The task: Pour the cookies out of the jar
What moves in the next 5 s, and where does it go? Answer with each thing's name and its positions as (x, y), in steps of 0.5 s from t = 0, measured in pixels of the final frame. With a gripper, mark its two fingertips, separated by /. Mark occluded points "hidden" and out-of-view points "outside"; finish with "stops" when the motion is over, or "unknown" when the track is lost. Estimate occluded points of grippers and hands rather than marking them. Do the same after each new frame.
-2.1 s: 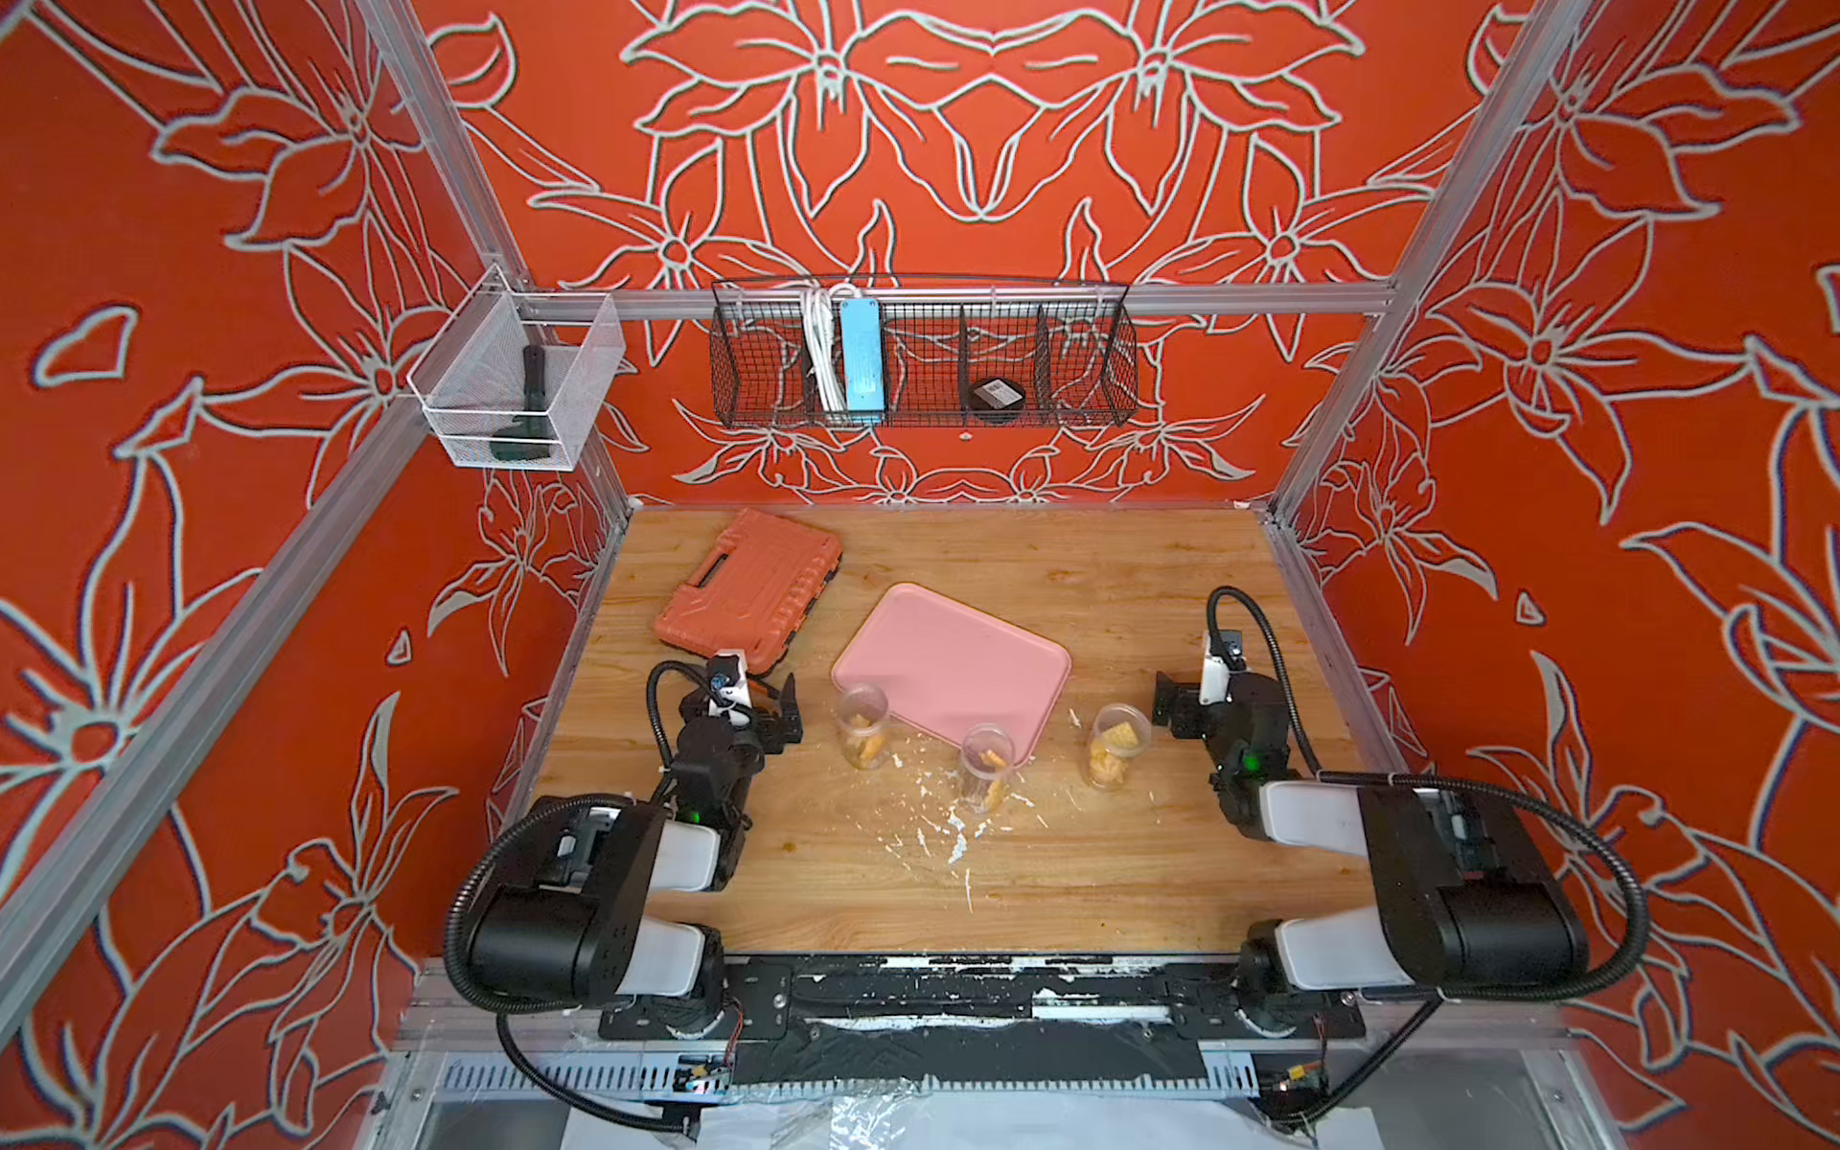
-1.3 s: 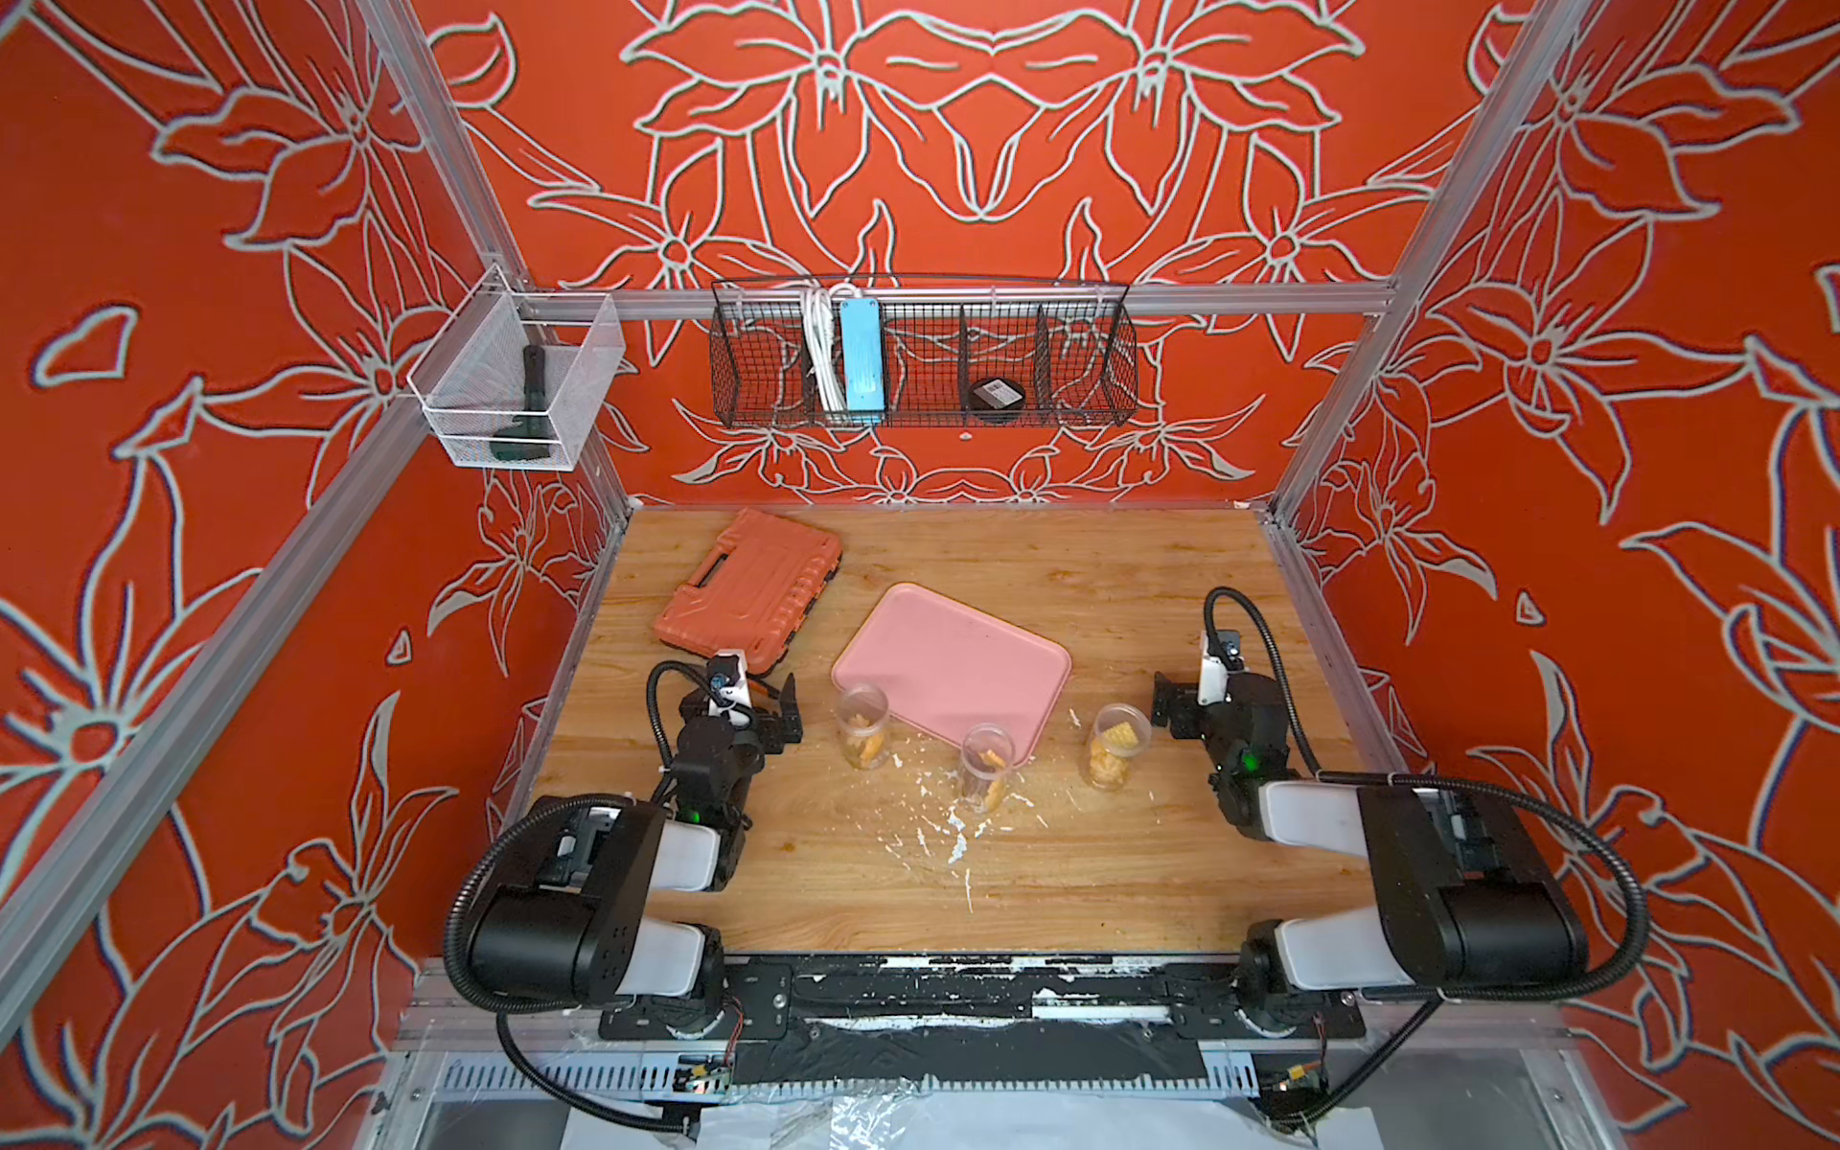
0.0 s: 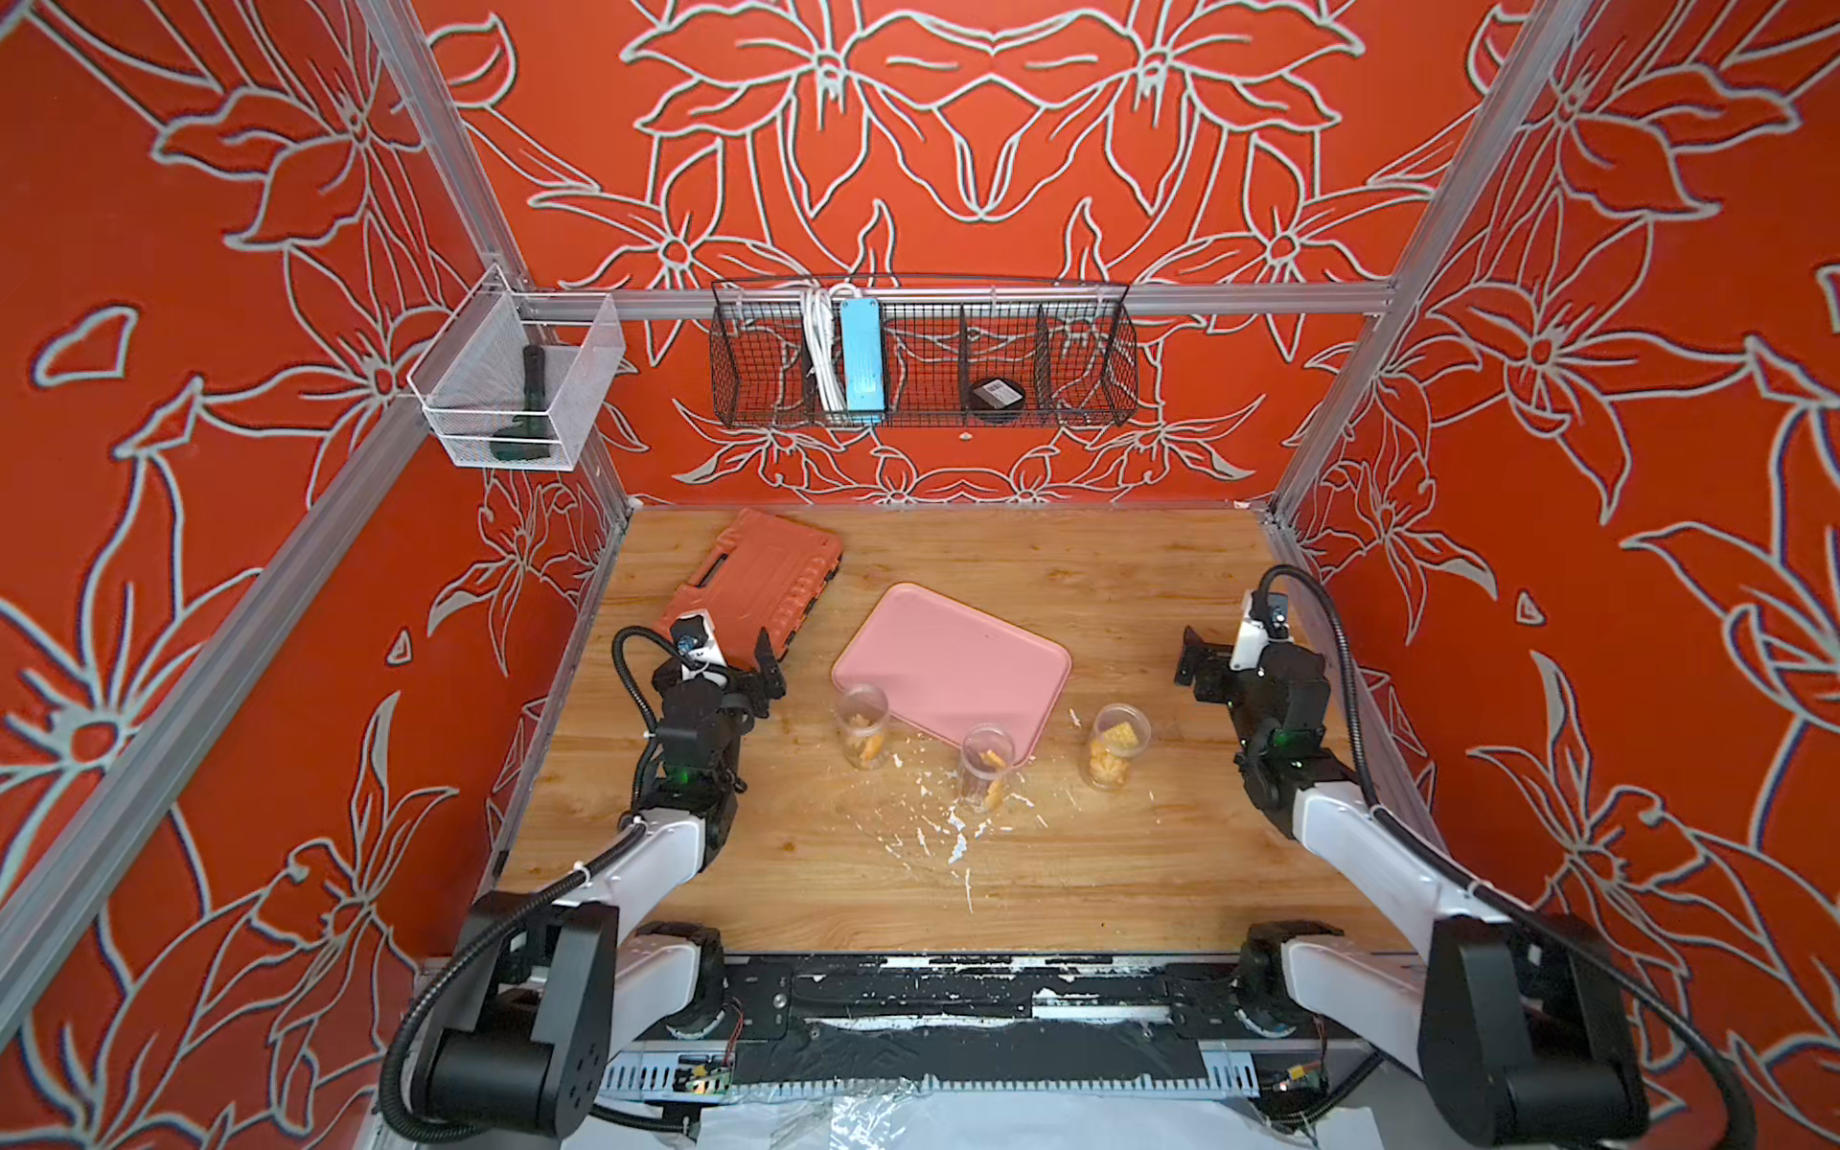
robot's left gripper: (689, 645)/(763, 631) (718, 616)/(781, 591) (806, 667)/(859, 667) (866, 713)/(917, 728) stops
robot's right gripper: (1190, 630)/(1266, 637) (1188, 593)/(1257, 607) (1147, 651)/(1207, 665) (1129, 712)/(1201, 716) (1105, 721)/(1181, 716) (1093, 731)/(1168, 721) (1084, 731)/(1157, 720) (1084, 736)/(1152, 724) (1087, 742)/(1151, 730) stops

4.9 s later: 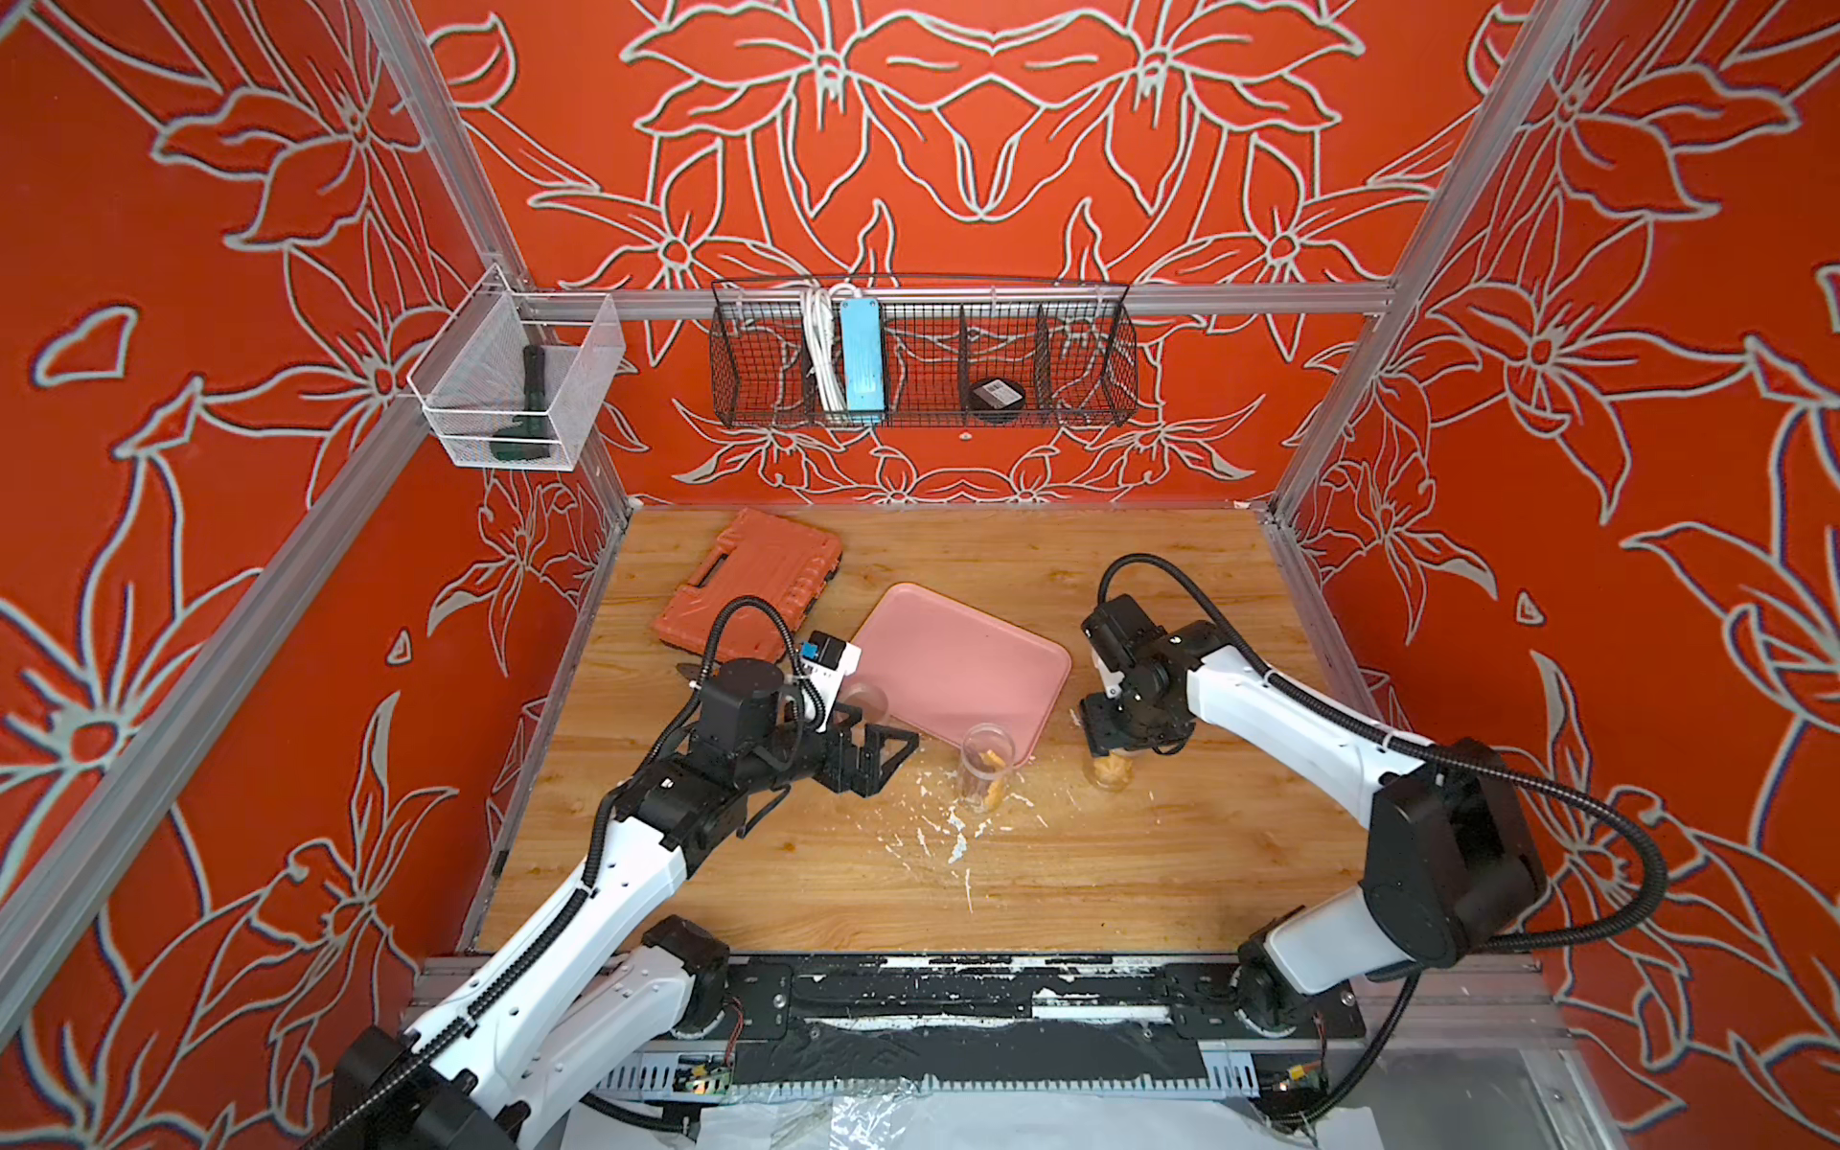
clear cookie jar: (1113, 747) (1105, 728) (1069, 677) (1031, 641) (1015, 634) (998, 648) (977, 672) (971, 679) stops
clear jar lid: (1121, 727) (1114, 710) (1091, 665) (1069, 632) (1060, 625) (1043, 639) (1021, 661) stops
robot's left gripper: (862, 714)/(916, 741) (862, 714)/(915, 740) (882, 696)/(928, 717) (920, 674)/(936, 692) (939, 680)/(942, 688) (950, 681)/(948, 687) (960, 680)/(956, 681) (964, 683)/(959, 685) stops
robot's right gripper: (1093, 743)/(1141, 735) (1093, 731)/(1140, 725) (1049, 666)/(1085, 670) (1041, 620)/(1050, 632) (1038, 614)/(1038, 626) (1019, 633)/(1018, 642) (988, 662)/(988, 669) stops

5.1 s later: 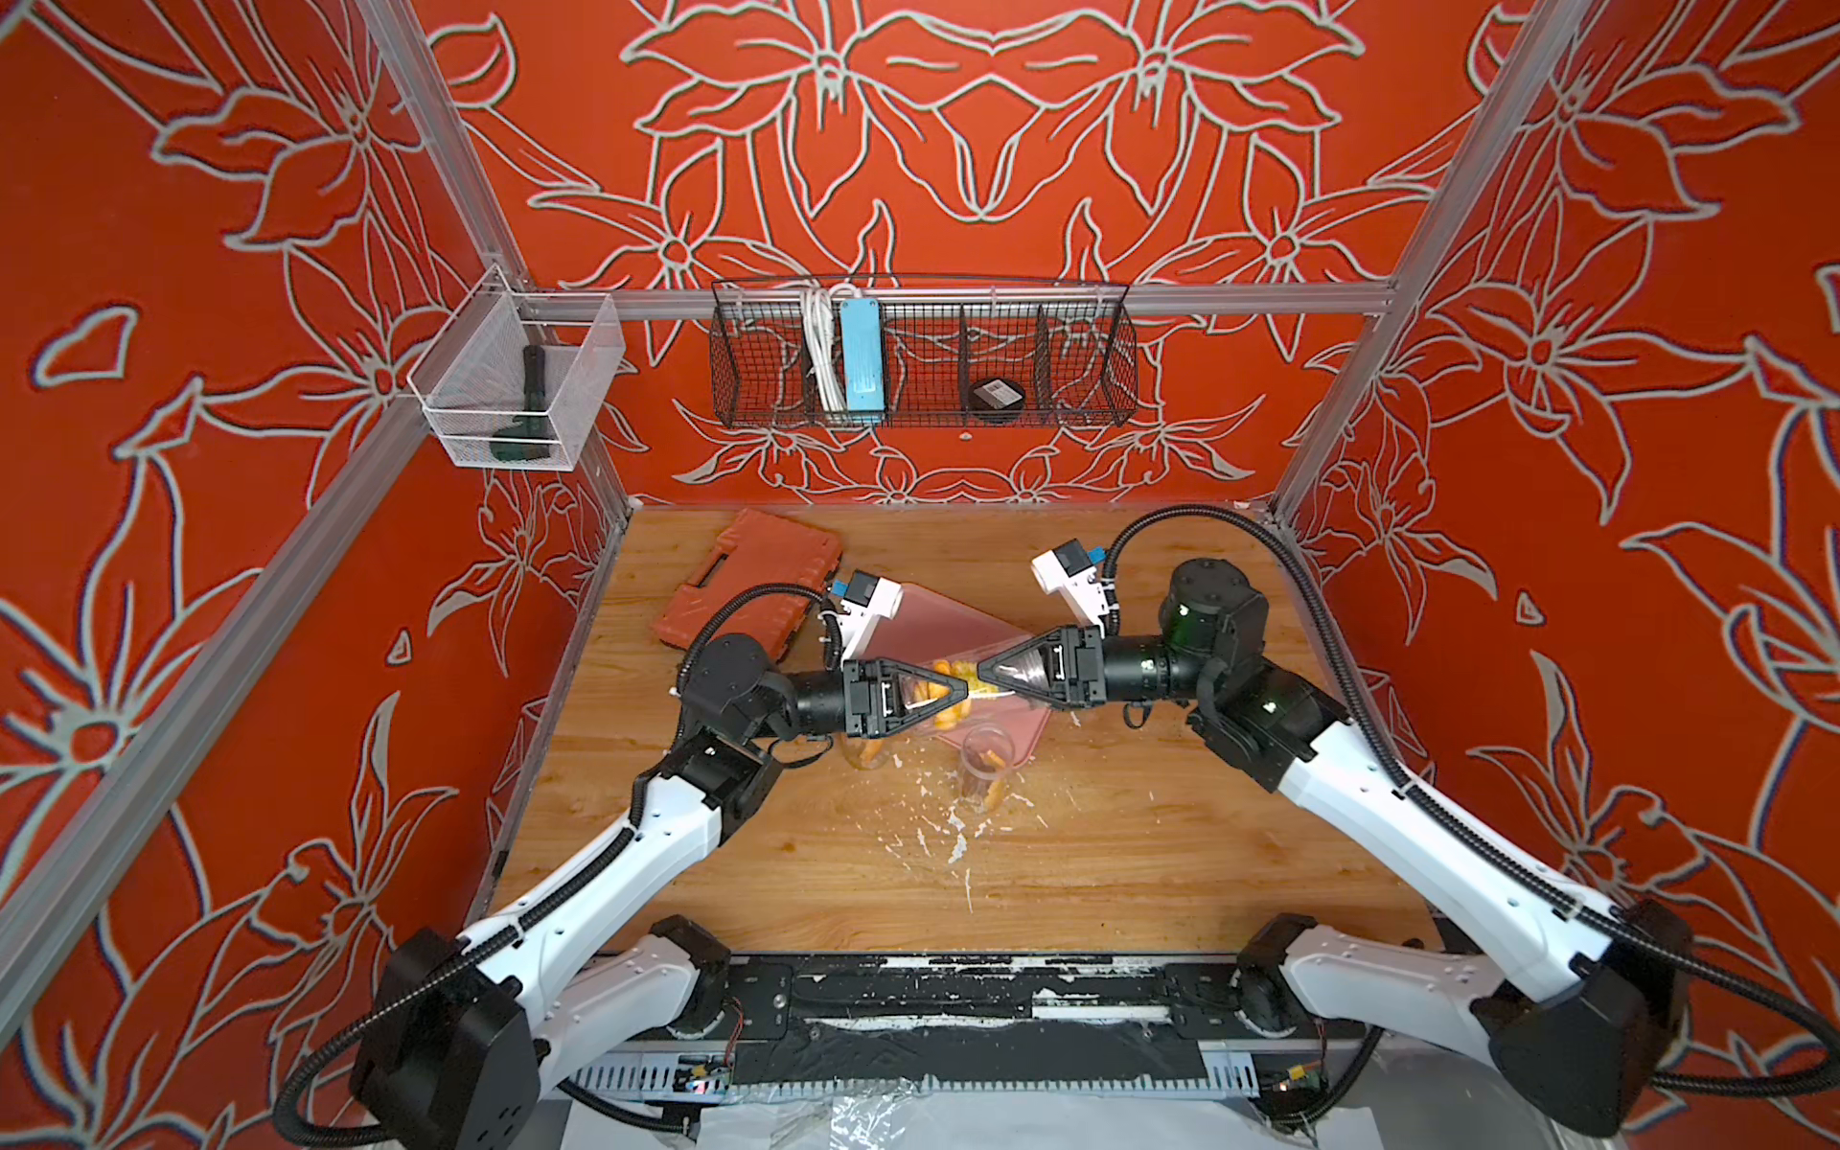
clear cookie jar: (963, 687) (965, 685) (975, 678) (968, 661) (968, 658) (967, 658) (966, 658) (964, 653) stops
robot's left gripper: (968, 694)/(966, 693) (971, 695)/(970, 692) (959, 684)/(961, 671) (953, 668)/(956, 654) (951, 667)/(954, 653) (951, 667)/(953, 654) (951, 669)/(953, 657) (948, 659)/(949, 648) (949, 656)/(949, 647) (948, 657)/(948, 645) (940, 649)/(942, 633)
robot's right gripper: (979, 668)/(981, 674) (977, 668)/(983, 675) (983, 630)/(1000, 655) (1004, 617)/(1014, 646) (1006, 625)/(1009, 653) (1000, 635)/(1003, 662) (1002, 643)/(1005, 666) (1001, 634)/(1004, 654) (1003, 642)/(1005, 649) (1003, 645)/(1003, 638) (994, 616)/(1000, 622)

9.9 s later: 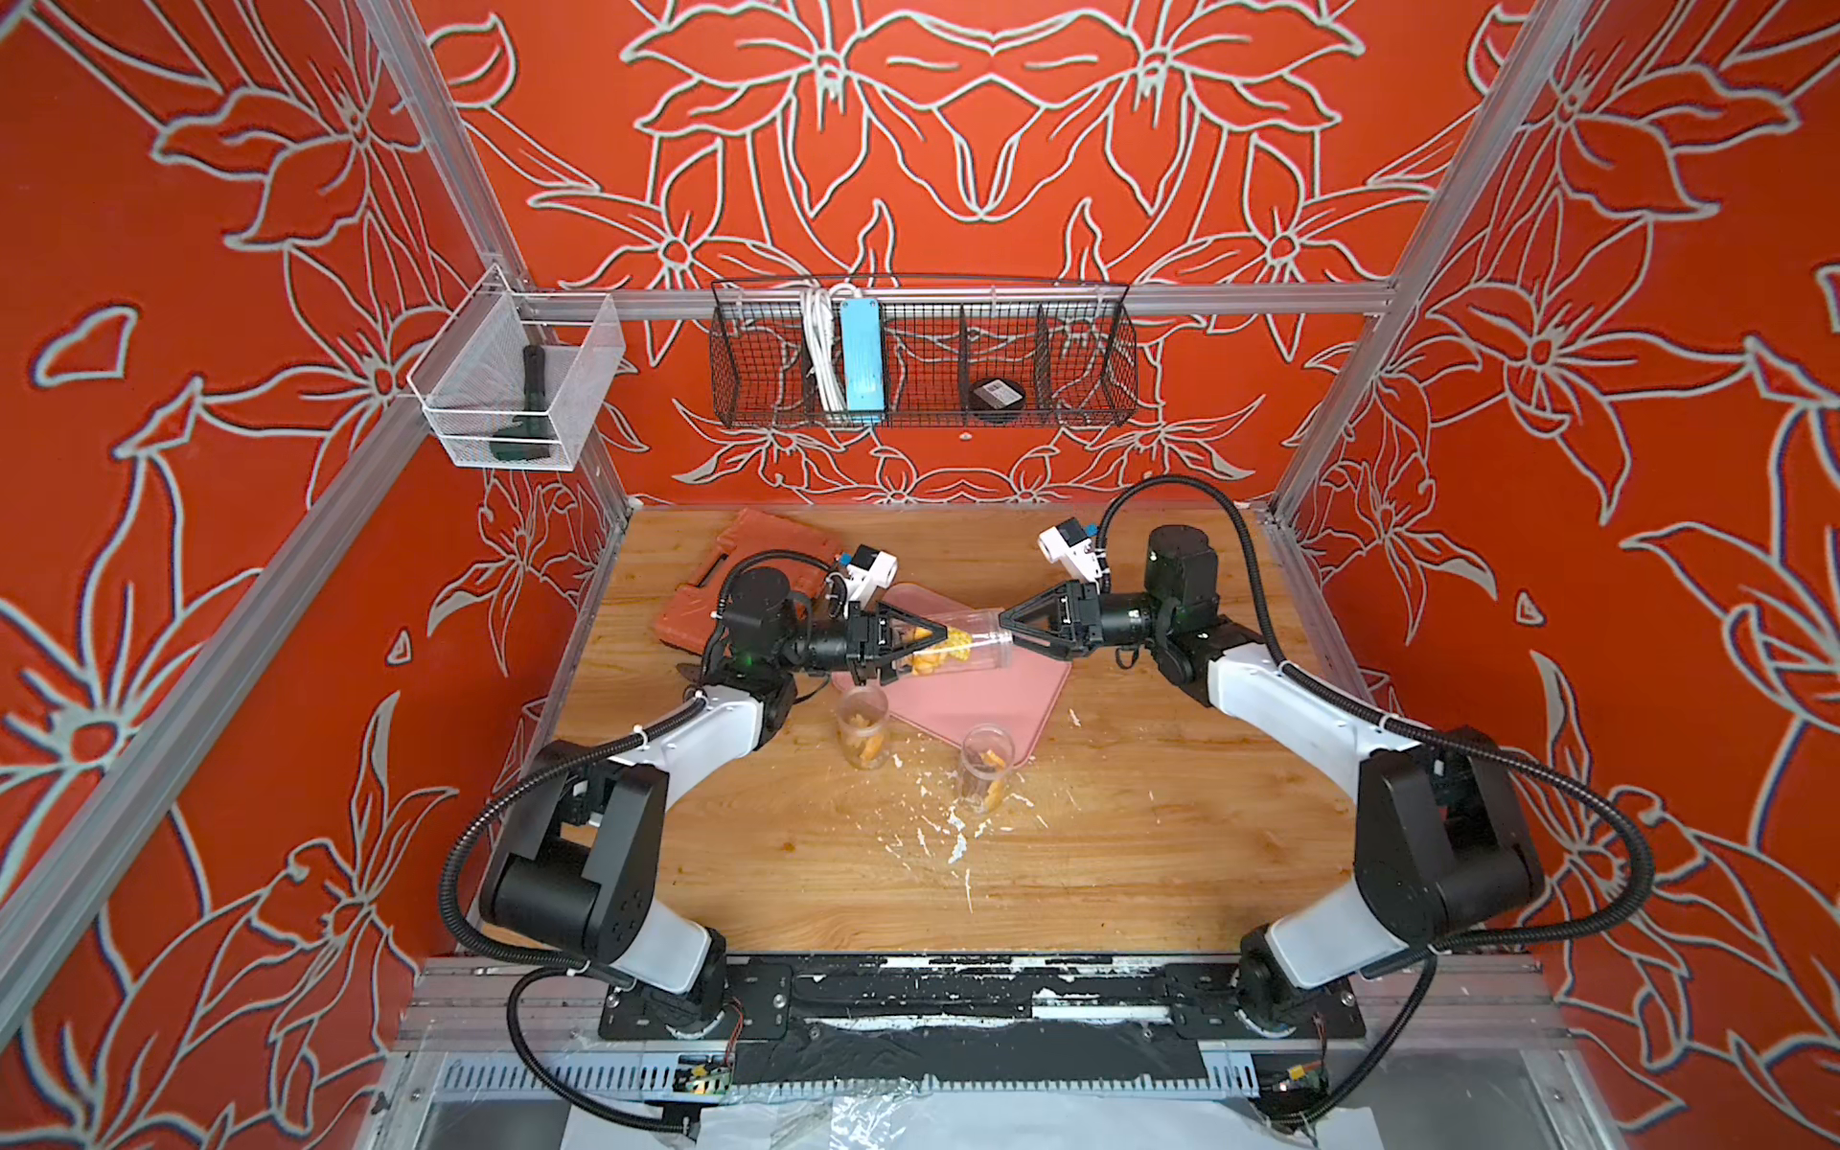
clear jar lid: (1006, 635) (1004, 638) (1003, 640) (1003, 640) (1003, 638) (1006, 635) (1009, 632) (1015, 627) (1026, 621) (1072, 661) (1117, 700)
robot's right gripper: (1001, 620)/(999, 634) (1000, 622)/(997, 647) (993, 634)/(991, 657) (997, 637)/(994, 655) (1001, 640)/(993, 643) (1002, 648)/(992, 633) (1005, 658)/(994, 624) (1012, 661)/(1007, 612) (1014, 646)/(1019, 600) (1063, 663)/(1097, 652) (1109, 716)/(1152, 720)

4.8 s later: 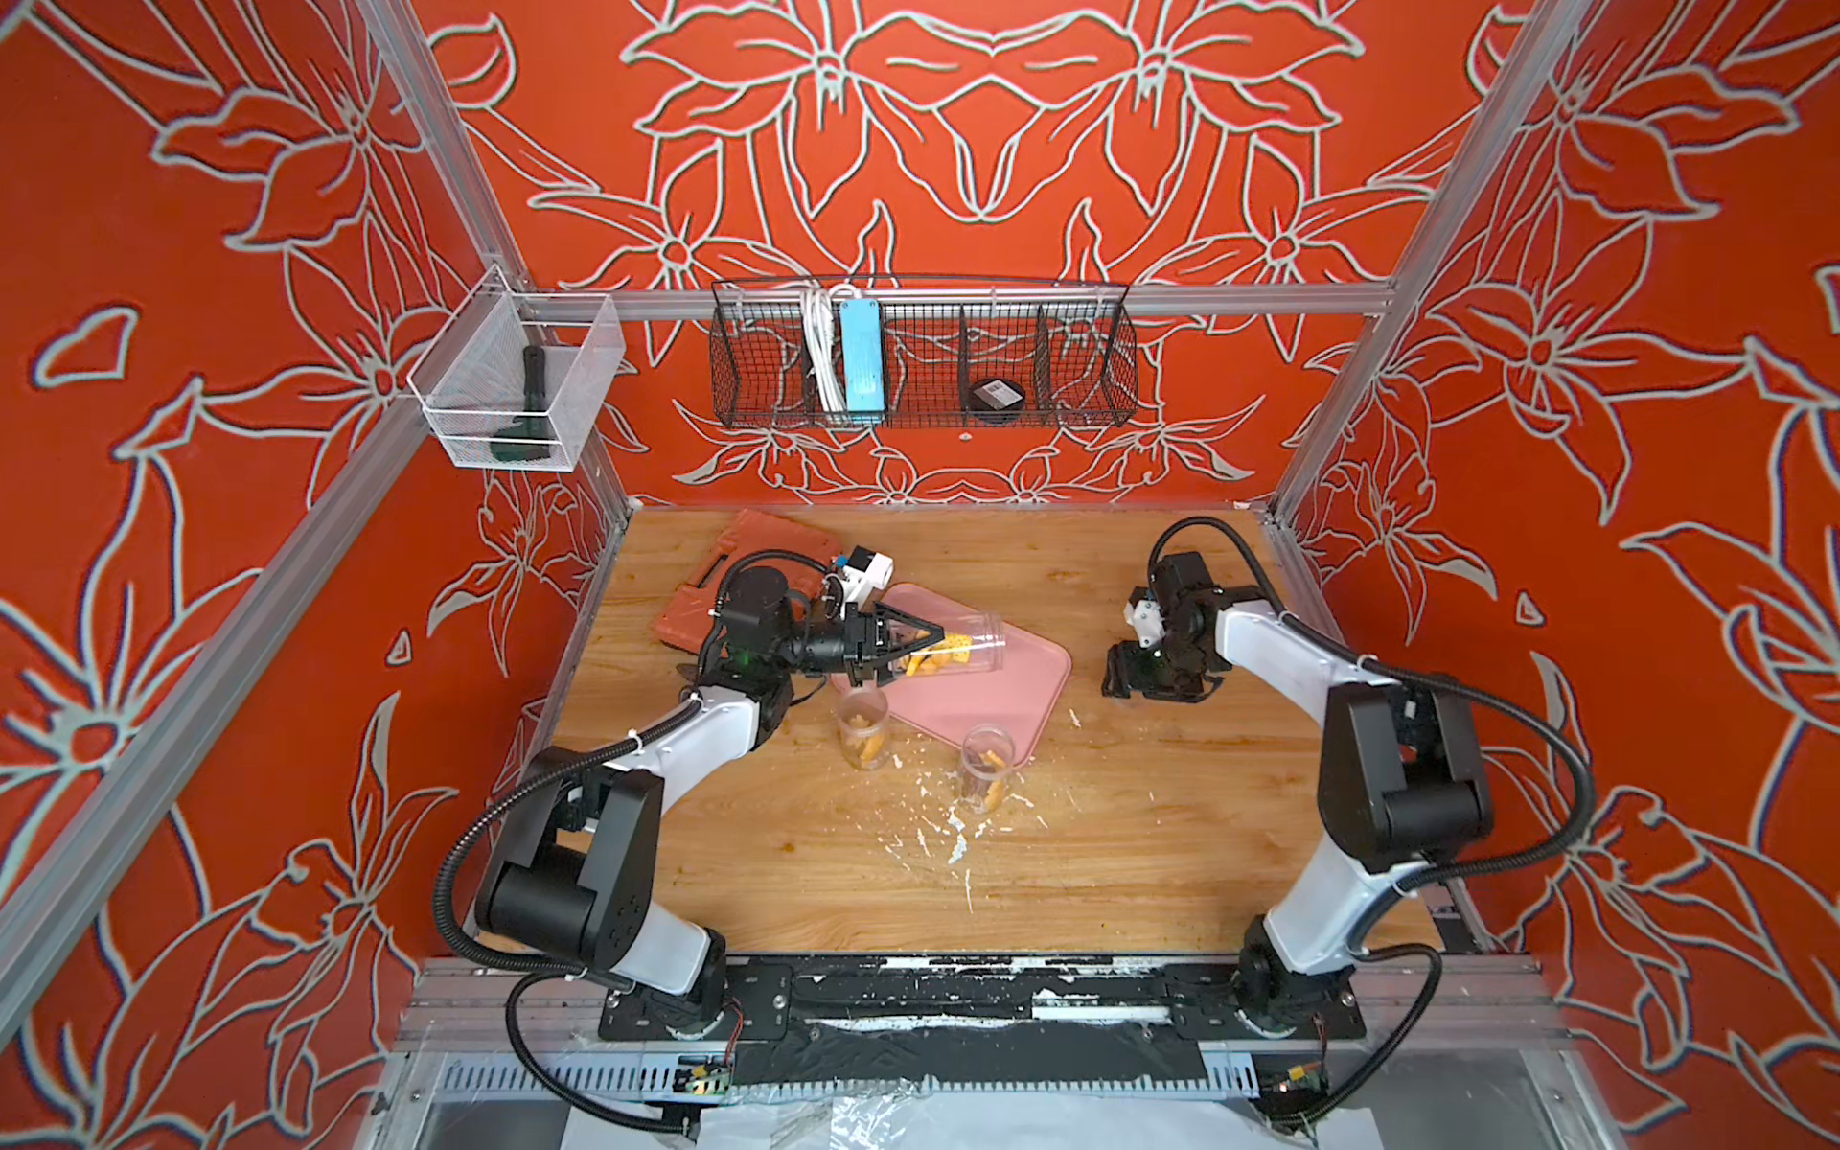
robot's right gripper: (1104, 691)/(1145, 694) (1110, 722)/(1152, 725) (1106, 712)/(1160, 717) (1031, 678)/(1070, 694) (987, 706)/(1025, 723) (1012, 711)/(1058, 719) (1041, 695)/(1066, 697) (1068, 674)/(1082, 674) (1065, 655)/(1094, 652) (1061, 631)/(1119, 628) (1075, 649)/(1119, 640)

